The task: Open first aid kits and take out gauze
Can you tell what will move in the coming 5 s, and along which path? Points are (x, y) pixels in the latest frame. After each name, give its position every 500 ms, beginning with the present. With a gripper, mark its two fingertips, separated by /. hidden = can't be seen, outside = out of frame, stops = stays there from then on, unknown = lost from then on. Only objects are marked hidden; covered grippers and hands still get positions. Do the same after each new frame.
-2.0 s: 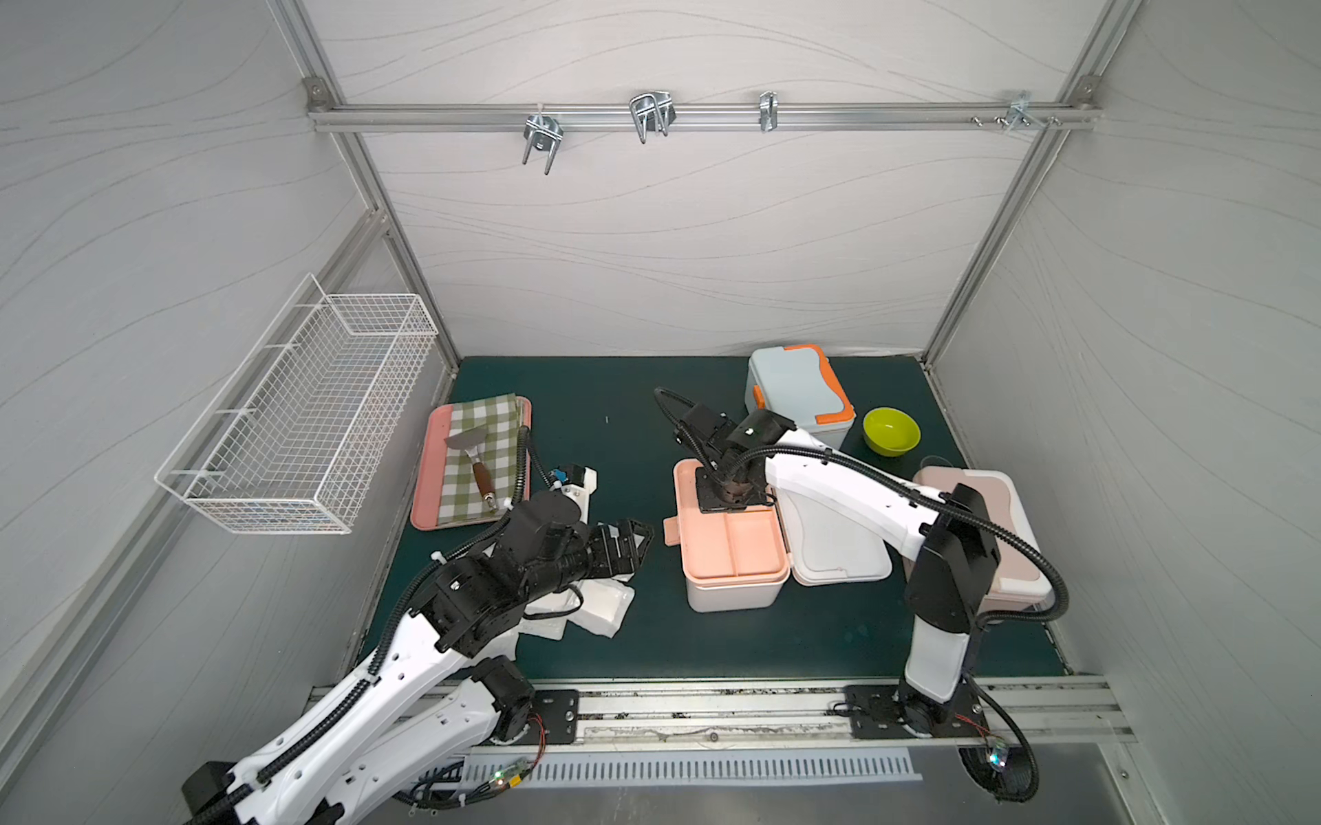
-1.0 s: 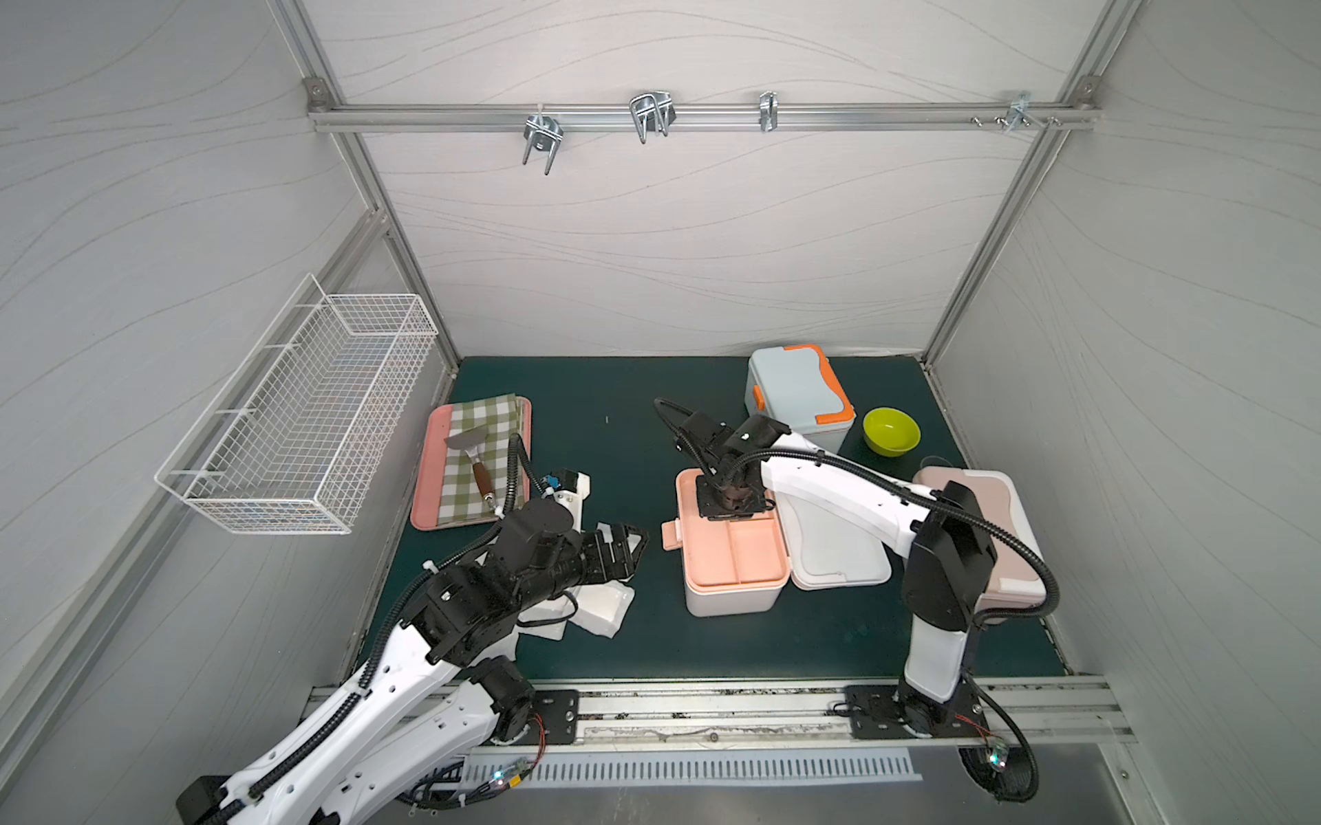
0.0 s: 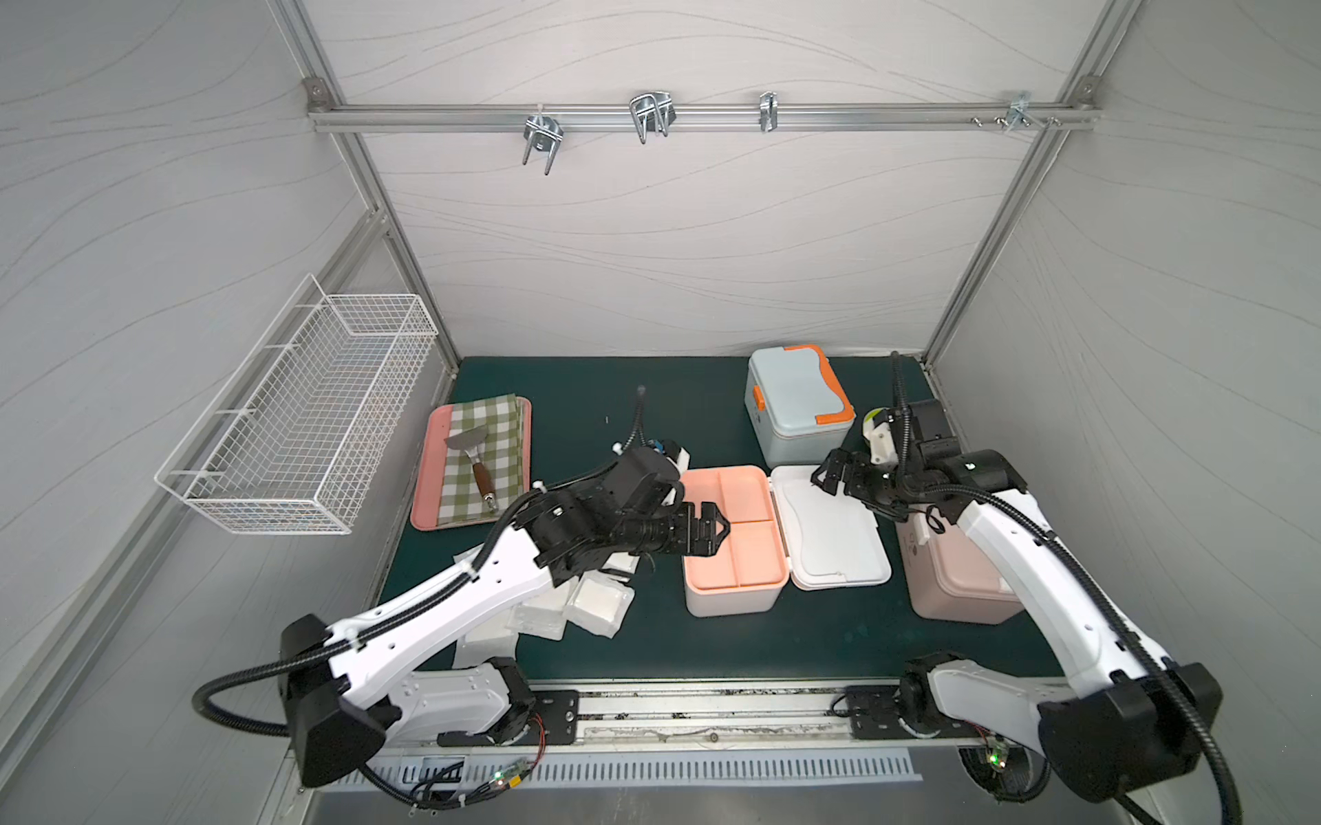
pink first aid box with white lid: (778, 538) (778, 538) (778, 538) (778, 538) (780, 530) (771, 523) (759, 528) (746, 533) stops
left gripper: (729, 518)/(724, 542) (766, 514)/(762, 538) (764, 520)/(760, 545) (775, 522)/(771, 545) (780, 520)/(776, 543) (777, 519)/(773, 540) (730, 517)/(727, 538) (682, 514)/(680, 537) (669, 511)/(665, 533) (670, 509)/(664, 530) (681, 505)/(675, 525)
right gripper: (819, 468)/(815, 485) (834, 481)/(828, 495) (846, 487)/(840, 500) (837, 487)/(831, 501) (836, 467)/(854, 486) (814, 453)/(843, 480) (769, 477)/(798, 499) (723, 502)/(752, 518) (744, 499)/(760, 514) (746, 506)/(759, 524) (728, 517)/(745, 537)

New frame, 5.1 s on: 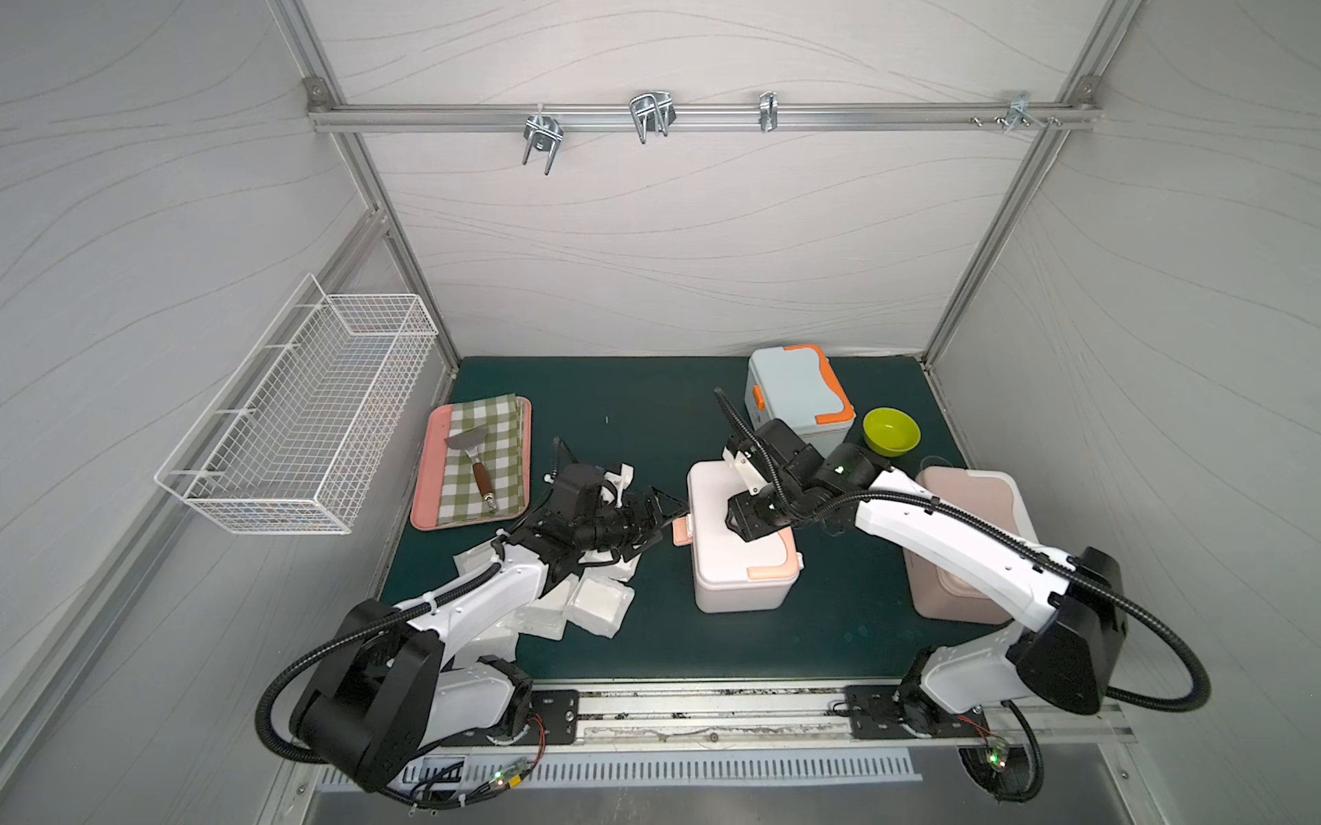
left gripper: (683, 503)/(677, 524) (702, 503)/(691, 526) (714, 502)/(697, 523) stops

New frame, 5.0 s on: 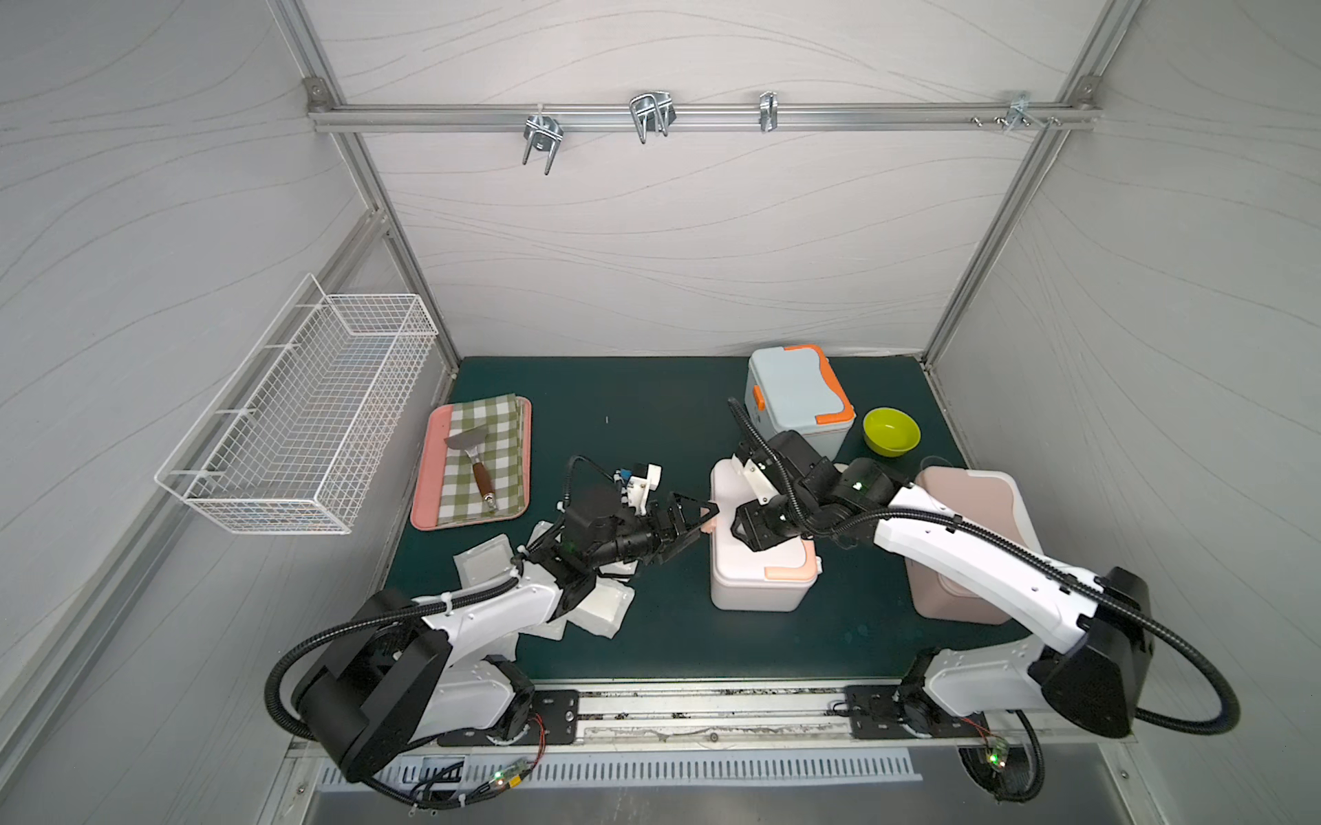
pink first aid box with white lid: (762, 534) (762, 534) (762, 534) (762, 534) (760, 534) (760, 534) (760, 534) (737, 534) (727, 532) (727, 532) (714, 491)
left gripper: (718, 507)/(700, 530) (704, 516)/(691, 534) (702, 509)/(696, 526) (700, 507)/(694, 524) (712, 507)/(704, 522) (710, 507)/(702, 522) (710, 507)/(703, 524) (712, 501)/(706, 522) (691, 503)/(685, 524) (714, 577)/(710, 600) (706, 553)/(700, 575)
right gripper: (733, 530)/(751, 549) (790, 507)/(801, 526) (790, 509)/(801, 526) (786, 509)/(799, 526) (784, 511)/(797, 526) (784, 511)/(797, 526) (784, 511)/(797, 526) (760, 514)/(774, 526) (757, 501)/(766, 520) (768, 608)/(780, 627) (747, 524)/(757, 544)

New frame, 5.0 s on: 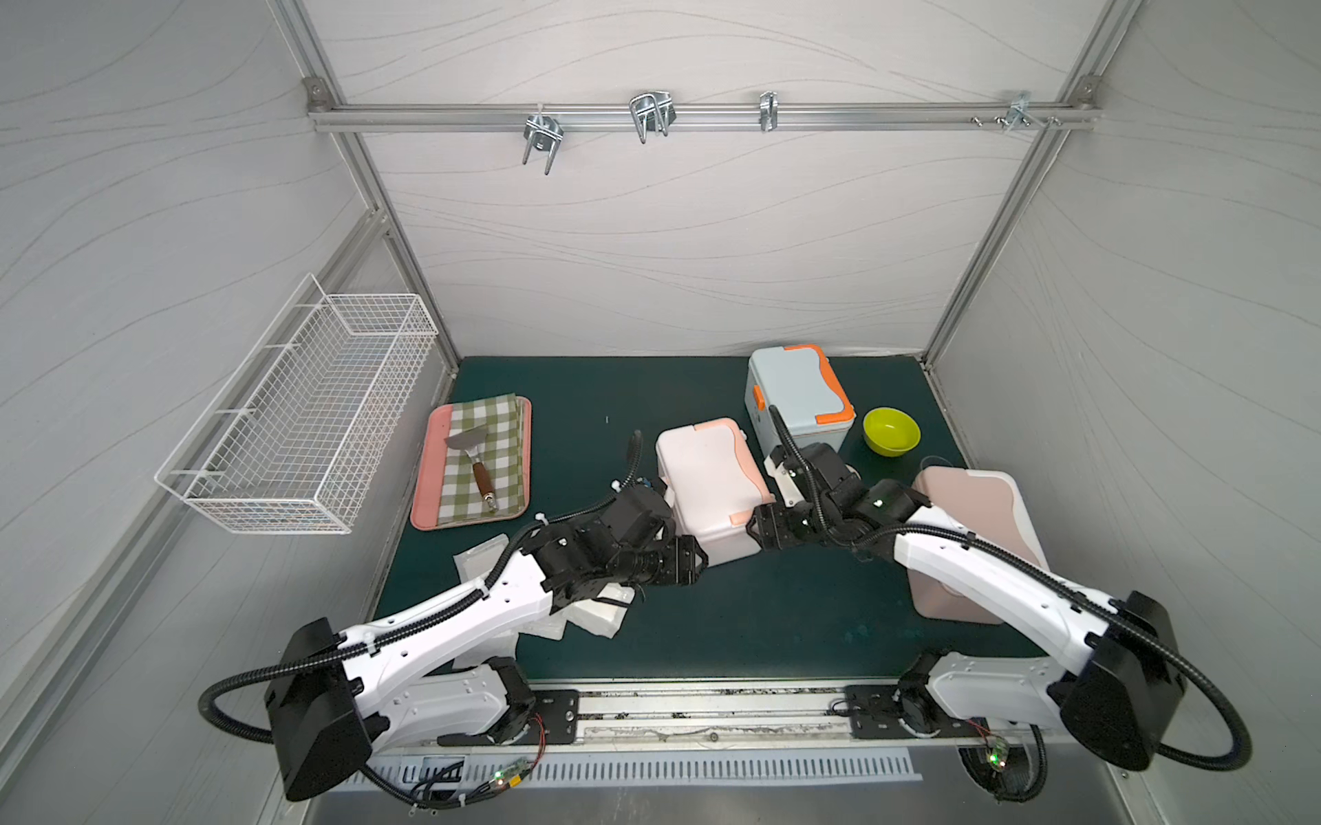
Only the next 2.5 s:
left gripper: (706, 553)/(700, 575) (636, 507)/(634, 534) (572, 500)/(580, 525) (544, 493)/(554, 515) (553, 488)/(560, 509) (562, 483)/(567, 504)
right gripper: (747, 524)/(757, 544) (811, 509)/(815, 532) (835, 493)/(839, 514) (827, 485)/(831, 506) stops

